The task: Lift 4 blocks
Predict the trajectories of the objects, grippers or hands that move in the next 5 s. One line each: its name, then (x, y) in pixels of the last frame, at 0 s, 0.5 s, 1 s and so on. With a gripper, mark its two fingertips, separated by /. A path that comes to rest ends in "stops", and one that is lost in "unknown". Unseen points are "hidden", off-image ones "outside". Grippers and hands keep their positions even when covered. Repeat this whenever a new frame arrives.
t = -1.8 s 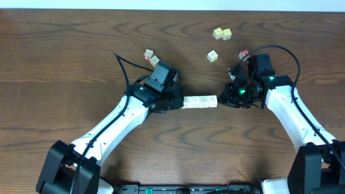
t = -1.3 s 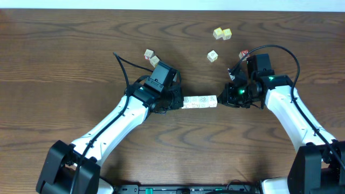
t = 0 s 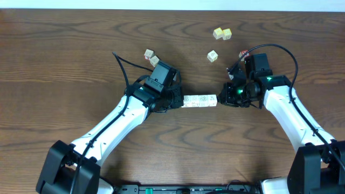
white picture block: (187, 101) (187, 101) (187, 101) (187, 102) (187, 102) (187, 102) (187, 102) (185, 107) (185, 109) stops
white picture block: (195, 101) (195, 101) (195, 101) (195, 101) (195, 102) (195, 102) (195, 102) (194, 105) (194, 107) (195, 108) (196, 109)
white picture block: (204, 101) (204, 101) (204, 101) (204, 101) (203, 102) (203, 102) (203, 102) (203, 103) (203, 105) (203, 107) (204, 109)
white picture block: (212, 100) (212, 101) (212, 101) (212, 101) (212, 101) (212, 102) (212, 102) (211, 102) (211, 103) (211, 105) (212, 107)
robot's left gripper: (179, 99)/(180, 99) (179, 99)/(180, 99) (179, 100)/(180, 100) (179, 100)/(180, 100) (179, 100)/(180, 100) (179, 100)/(180, 100) (180, 100)/(180, 100) (179, 105)/(180, 105) (179, 106)/(180, 106) (181, 106)/(182, 106) (182, 108)/(182, 108)

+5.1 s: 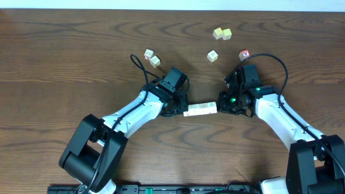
white picture block: (196, 109) (196, 110) (197, 110) (198, 111) (198, 112) (198, 112) (199, 115) stops
white picture block: (204, 109) (204, 109) (205, 109) (206, 110) (206, 111) (206, 112) (207, 117) stops
white picture block: (212, 108) (213, 108) (213, 108) (214, 109) (214, 111) (214, 112) (215, 118) stops
robot's left gripper: (182, 108)/(182, 108) (182, 109)/(183, 109) (183, 110)/(184, 110) (183, 110)/(184, 110) (183, 114)/(184, 114) (183, 113)/(184, 113) (184, 115)/(185, 114) (168, 114)/(169, 114) (127, 102)/(148, 95) stops
robot's right gripper: (216, 106)/(216, 106) (216, 107)/(216, 107) (217, 107)/(217, 107) (217, 109)/(217, 109) (216, 108)/(216, 108) (217, 111)/(217, 111) (220, 122)/(220, 122) (234, 121)/(234, 121) (237, 118)/(266, 127) (231, 121)/(258, 133) (231, 110)/(257, 120)

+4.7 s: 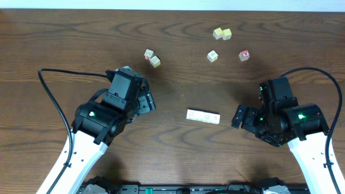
robot's left gripper: (127, 102)/(147, 94) (127, 102)/(147, 94) (127, 102)/(147, 94) (127, 102)/(147, 94) (127, 102)/(147, 94) (127, 102)/(147, 94) (125, 107)/(146, 103) (112, 109)/(132, 110) (102, 111)/(122, 111) (100, 110)/(121, 111) (99, 110)/(119, 111)
robot's right gripper: (233, 121)/(260, 133) (230, 107)/(255, 109) (239, 113)/(267, 108) (243, 110)/(271, 106) (246, 111)/(274, 109) stops

